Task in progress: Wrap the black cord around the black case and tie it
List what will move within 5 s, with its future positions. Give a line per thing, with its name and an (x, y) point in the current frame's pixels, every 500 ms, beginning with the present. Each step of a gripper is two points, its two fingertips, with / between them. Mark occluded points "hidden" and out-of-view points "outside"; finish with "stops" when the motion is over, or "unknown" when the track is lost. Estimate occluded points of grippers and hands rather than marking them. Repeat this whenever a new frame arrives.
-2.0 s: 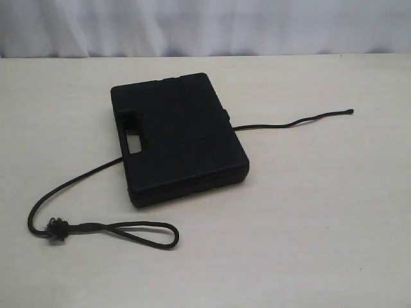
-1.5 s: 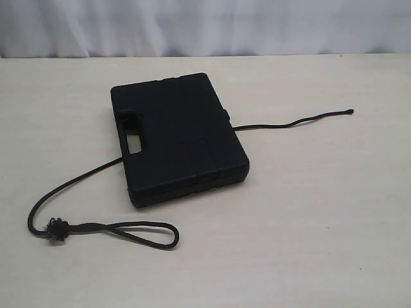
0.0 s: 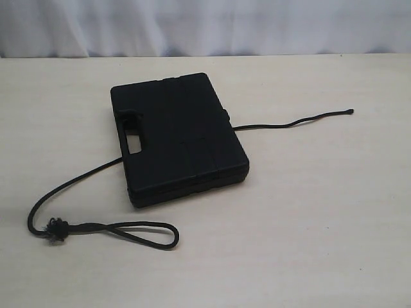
black plastic case: (179, 139) (179, 139) (179, 138) (179, 139) (171, 140) (170, 133) (177, 129) (184, 125) (185, 124) (186, 123) (188, 121)
black cord with loop: (122, 173) (122, 173) (122, 173) (121, 175) (114, 181) (111, 180) (113, 178) (116, 175) stops
robot's left gripper: outside (64, 115)/(95, 115) (102, 136)/(130, 132) (127, 142)/(140, 140) (128, 111)/(139, 109) (133, 104)/(144, 99) (142, 99)/(152, 93) (153, 89)/(163, 81) (155, 87)/(164, 79) (155, 87)/(164, 79) (156, 84)/(166, 75)
robot's right gripper: outside outside outside outside outside (317, 95)/(319, 94) (285, 138)/(287, 135) (263, 152)/(266, 150) (169, 198)/(222, 161) (161, 199)/(212, 157) (176, 162)/(208, 139)

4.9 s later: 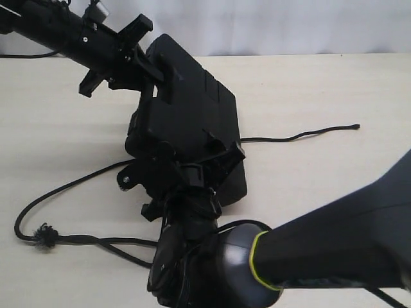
black plastic case: (187, 122) (192, 116) (195, 110) (200, 107) (202, 105) (201, 106) (196, 106) (189, 107) (174, 111) (171, 112) (170, 112)
black cord with loop: (116, 175) (116, 173) (116, 173) (116, 169) (118, 163) (124, 151) (130, 135) (151, 112) (163, 107) stops
robot's left gripper: (155, 87)/(165, 78) (159, 80)/(169, 72) (101, 53)/(122, 65) (85, 160)/(77, 187) (66, 194)/(54, 224) (75, 209)/(69, 223) (49, 128)/(50, 130) (111, 104)/(112, 105) (127, 83)/(128, 85) stops
robot's right gripper: (168, 167)/(208, 139) (178, 161)/(209, 139) (181, 150)/(213, 131) (192, 139)/(226, 124) (191, 142)/(223, 125) (191, 144)/(222, 124) (176, 140)/(210, 122) (174, 141)/(208, 123) (174, 134)/(229, 100) (226, 33)/(280, 24) (196, 43)/(234, 50)

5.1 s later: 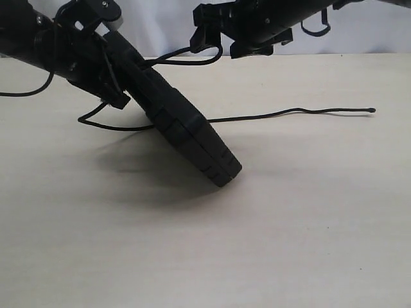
black plastic case: (170, 112) (166, 118) (159, 129) (143, 164) stops
black cord with loop: (166, 106) (168, 105) (172, 106) (182, 117) stops
robot's left gripper: (127, 82)/(128, 83) (127, 81)/(128, 82) (101, 75)/(113, 100) (164, 59)/(180, 76) (151, 55)/(152, 56) (142, 60)/(143, 61) (157, 71)/(158, 72) stops
robot's right gripper: (192, 47)/(230, 54) (200, 57)/(210, 60) (205, 43)/(207, 44) (180, 56)/(183, 56) (196, 76)/(198, 75) (195, 89)/(222, 81) (268, 58)/(303, 62) (290, 83)/(325, 88) (293, 99)/(327, 107) (289, 102)/(318, 112) (286, 103)/(304, 112)

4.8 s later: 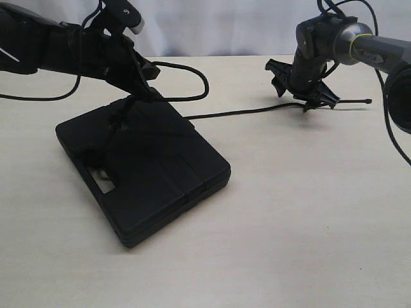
black cord with loop: (185, 114) (183, 114) (177, 114) (169, 114) (161, 118) (158, 119) (163, 119) (166, 120) (169, 123) (172, 128) (175, 133)
robot's left gripper: (157, 71)/(158, 72) (157, 71)/(158, 72) (154, 74)/(155, 75) (140, 72)/(141, 73) (153, 83)/(153, 84) (156, 86)/(157, 87) (159, 85)/(166, 93) (173, 63)/(177, 81) (204, 68)/(207, 81) (206, 74)/(206, 74) (206, 73)/(206, 74)
robot's right gripper: (282, 96)/(306, 111) (297, 115)/(299, 116) (266, 92)/(268, 91) (247, 126)/(249, 124) (224, 140)/(226, 138) (208, 129)/(210, 127) (196, 108)/(198, 106) (207, 110)/(209, 108) (203, 110)/(205, 108) (204, 120)/(215, 111) (239, 83)/(275, 59)

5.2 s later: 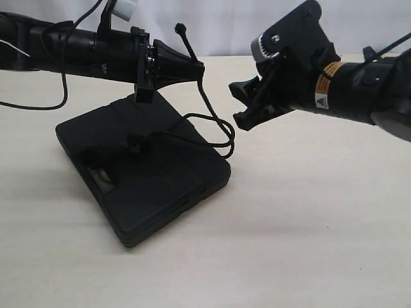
black cord with loop: (177, 135) (176, 135) (175, 136) (175, 136) (175, 136) (175, 136) (177, 135) (182, 134) (185, 135) (187, 137) (191, 135)
robot's left gripper: (206, 73)/(206, 74) (195, 69)/(195, 69) (188, 68)/(189, 68) (184, 71)/(185, 71) (184, 72)/(185, 72) (186, 73)/(187, 73) (187, 72)/(195, 83) (110, 107)/(130, 114) (74, 170)/(100, 169) (78, 175)/(104, 173) (97, 155)/(106, 154)
robot's right gripper: (233, 88)/(260, 68) (267, 100)/(279, 90) (227, 103)/(237, 94) (181, 98)/(190, 87) (180, 101)/(194, 86) (189, 98)/(192, 94) (200, 76)/(202, 74) (223, 63)/(226, 61) (226, 78)/(228, 77) (226, 83)/(229, 81) (265, 59)/(267, 58)

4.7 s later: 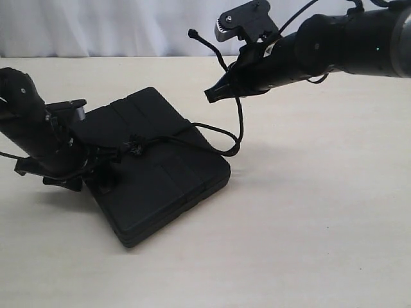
black plastic case: (143, 164) (138, 158) (134, 151) (133, 153) (134, 158) (132, 149) (120, 129) (131, 133) (148, 143) (159, 147) (169, 151)
black cord with loop: (187, 137) (194, 134) (200, 130) (204, 134) (205, 141) (200, 134) (184, 117) (194, 123) (212, 137) (223, 141) (234, 145)
robot's left gripper: (80, 186)/(106, 184) (96, 137)/(106, 136) (79, 130)/(89, 129) (82, 137)/(91, 136) (82, 146)/(92, 145) (80, 144)/(90, 142) (68, 131)/(76, 128) (64, 128)/(72, 126) (104, 134)/(112, 134) (120, 138)/(140, 139) (121, 121)/(124, 122)
robot's right gripper: (226, 84)/(229, 83) (318, 64)/(321, 63) (391, 103)/(394, 103) outside outside outside outside outside outside outside (362, 114)/(365, 114)

